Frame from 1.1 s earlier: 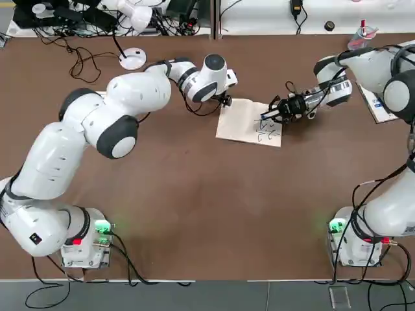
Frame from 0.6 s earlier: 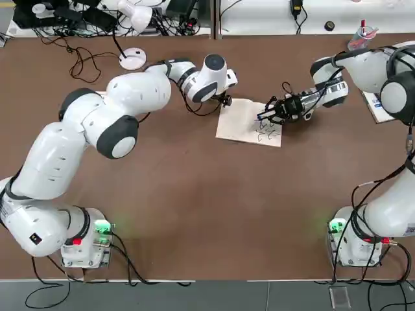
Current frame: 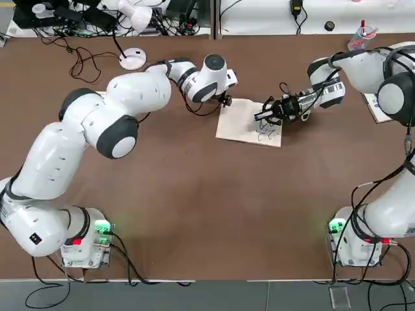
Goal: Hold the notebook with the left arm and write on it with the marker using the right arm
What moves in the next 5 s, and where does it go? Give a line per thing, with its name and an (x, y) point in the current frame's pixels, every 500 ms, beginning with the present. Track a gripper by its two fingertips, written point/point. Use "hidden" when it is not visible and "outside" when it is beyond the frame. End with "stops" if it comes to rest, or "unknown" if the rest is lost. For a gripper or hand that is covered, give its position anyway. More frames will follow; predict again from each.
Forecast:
white marker with blue cap: (258, 118) (258, 117) (263, 112) (277, 100) (299, 92) (323, 88) (335, 88) (340, 88) (344, 88) (341, 95) (338, 102)
left gripper: (223, 107)/(229, 106) (223, 107)/(229, 106) (223, 107)/(229, 106) (223, 107)/(229, 106) (224, 104)/(230, 103) (224, 100)/(230, 98) (220, 90)/(226, 88) (214, 77)/(219, 74) (209, 64)/(212, 61) (200, 53)/(204, 49) (187, 45)/(191, 39)
right gripper: (255, 115)/(256, 120) (255, 115)/(257, 119) (259, 110)/(261, 115) (274, 99)/(276, 104) (296, 93)/(300, 97) (321, 90)/(326, 93) (333, 90)/(338, 92) (338, 91)/(343, 92) (342, 92)/(348, 93) (340, 100)/(345, 100) (337, 105)/(342, 105)

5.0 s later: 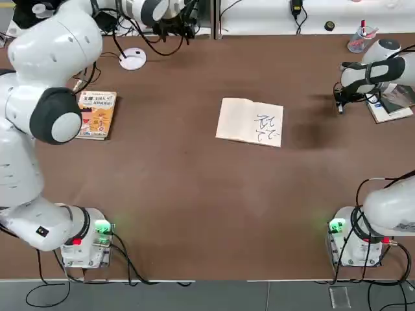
left gripper: (187, 45)/(191, 39) (163, 37)/(171, 38) (136, 37)/(151, 39) (110, 36)/(131, 40) (90, 36)/(115, 40) (77, 36)/(104, 39) (67, 35)/(95, 37) (54, 36)/(82, 40) (44, 37)/(71, 39) (40, 36)/(67, 37) (38, 34)/(65, 36)
right gripper: (337, 105)/(342, 105) (335, 106)/(346, 106) (326, 95)/(340, 97) (319, 82)/(336, 84) (322, 61)/(343, 59) (343, 38)/(369, 34) (368, 14)/(399, 8) (362, 3)/(394, 0) (357, 14)/(390, 10) stops

